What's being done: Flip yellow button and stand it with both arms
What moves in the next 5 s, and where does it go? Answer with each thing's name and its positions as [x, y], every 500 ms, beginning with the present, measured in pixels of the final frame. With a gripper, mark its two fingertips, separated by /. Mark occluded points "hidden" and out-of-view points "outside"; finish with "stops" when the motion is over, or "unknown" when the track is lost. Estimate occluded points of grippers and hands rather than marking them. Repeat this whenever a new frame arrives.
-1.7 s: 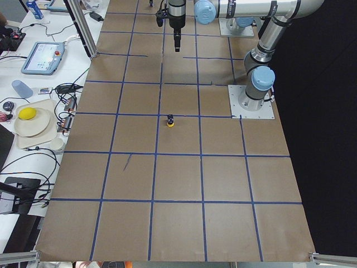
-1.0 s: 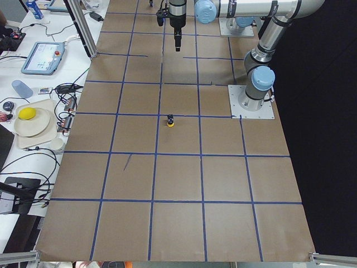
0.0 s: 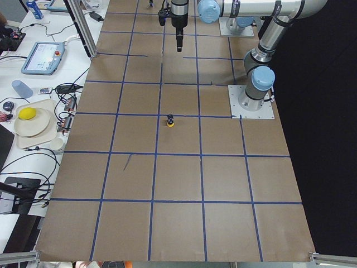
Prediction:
yellow push button with black body: [170, 121] [170, 121] [170, 121] [170, 121] [170, 121] [170, 121] [171, 120] [171, 120] [172, 120] [167, 102] hidden
robot's left gripper: [179, 53]/[178, 42] [174, 64]/[172, 53] [171, 90]/[169, 77] [172, 115]/[168, 102] [174, 122]/[169, 109] [175, 123]/[169, 112] [175, 123]/[170, 113] [175, 124]/[172, 116] [176, 122]/[174, 117] [172, 108]/[169, 102] [166, 66]/[162, 61]

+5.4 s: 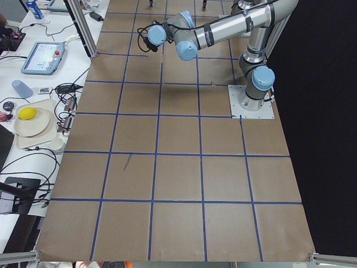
robot's left gripper: [166, 35]/[161, 30] [170, 10]/[164, 6] [172, 2]/outside [172, 1]/outside [171, 2]/outside [171, 2]/outside [171, 1]/outside outside outside stops

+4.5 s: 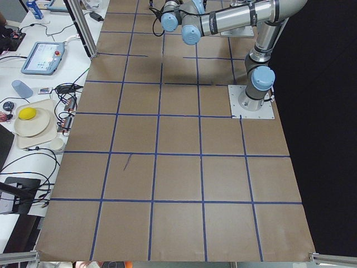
robot's left gripper: outside outside outside outside outside outside outside outside outside [171, 19]/[159, 6] [165, 42]/[156, 28]

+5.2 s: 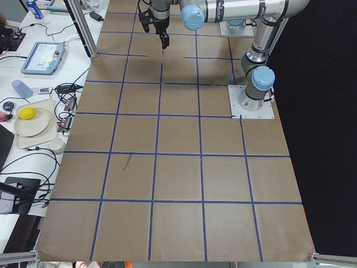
robot's left gripper: [164, 49]/[158, 36] [169, 54]/[167, 42] [172, 55]/[171, 43] [173, 53]/[172, 43] [174, 53]/[173, 43] [175, 52]/[175, 42] [175, 52]/[174, 42] [175, 50]/[174, 40] [175, 49]/[173, 38] stops
robot's right gripper: outside outside outside outside outside [176, 1]/outside [175, 2]/outside [175, 3]/outside [174, 3]/outside outside outside

